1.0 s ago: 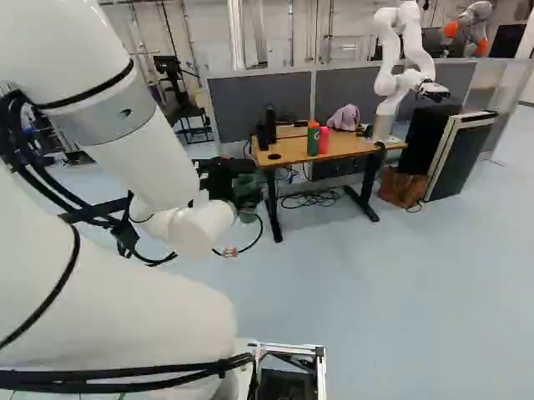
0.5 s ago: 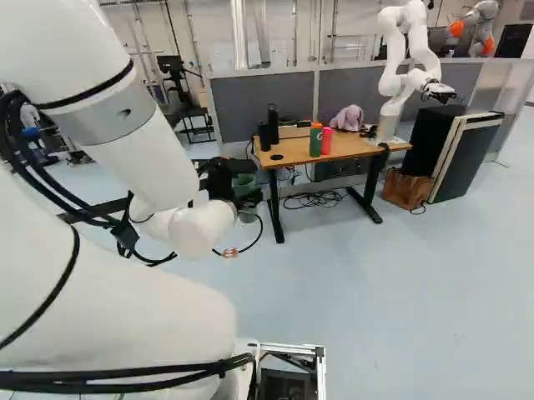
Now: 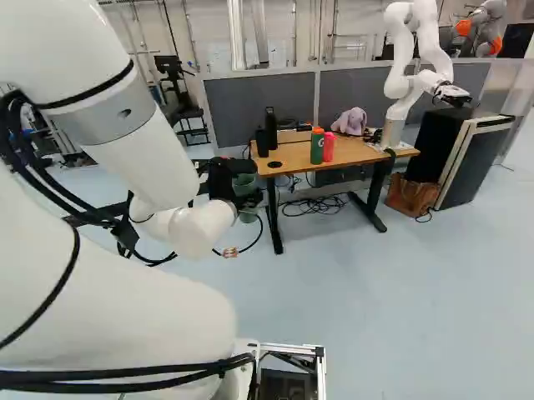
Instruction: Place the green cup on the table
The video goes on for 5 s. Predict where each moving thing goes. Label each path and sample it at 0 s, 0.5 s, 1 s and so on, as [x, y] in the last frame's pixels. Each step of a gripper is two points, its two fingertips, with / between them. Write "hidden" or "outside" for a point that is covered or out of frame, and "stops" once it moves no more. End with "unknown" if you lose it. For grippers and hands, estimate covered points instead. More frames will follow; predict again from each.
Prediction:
green cup: [246, 198] [246, 198] [247, 192] [248, 185] [252, 172] [256, 164] [260, 158] [265, 158] [269, 158] [273, 158] [274, 162]
robot's right gripper: [240, 185]/[259, 185] [240, 185]/[259, 185] [240, 185]/[259, 185] [242, 175]/[260, 175] [245, 160]/[264, 160] [250, 152]/[267, 152] [255, 147]/[271, 147] [259, 143]/[275, 143] [264, 145]/[279, 146] [269, 149]/[283, 149] [271, 152]/[285, 153]

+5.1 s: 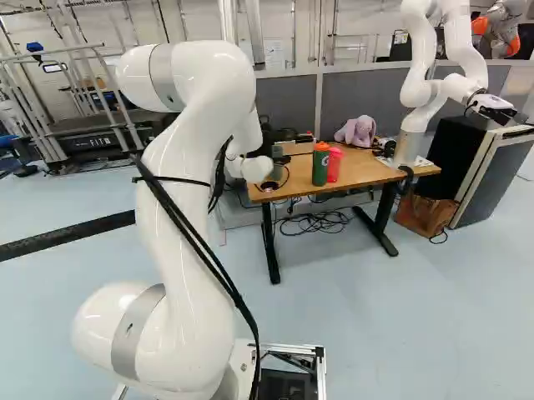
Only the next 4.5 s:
robot's right gripper: [270, 153]/[286, 153] [264, 152]/[291, 153] [261, 149]/[288, 150] [256, 153]/[285, 154] [253, 158]/[284, 158] [252, 160]/[283, 160] [249, 162]/[280, 162] [242, 167]/[276, 168] [235, 177]/[270, 177] [231, 184]/[267, 184]

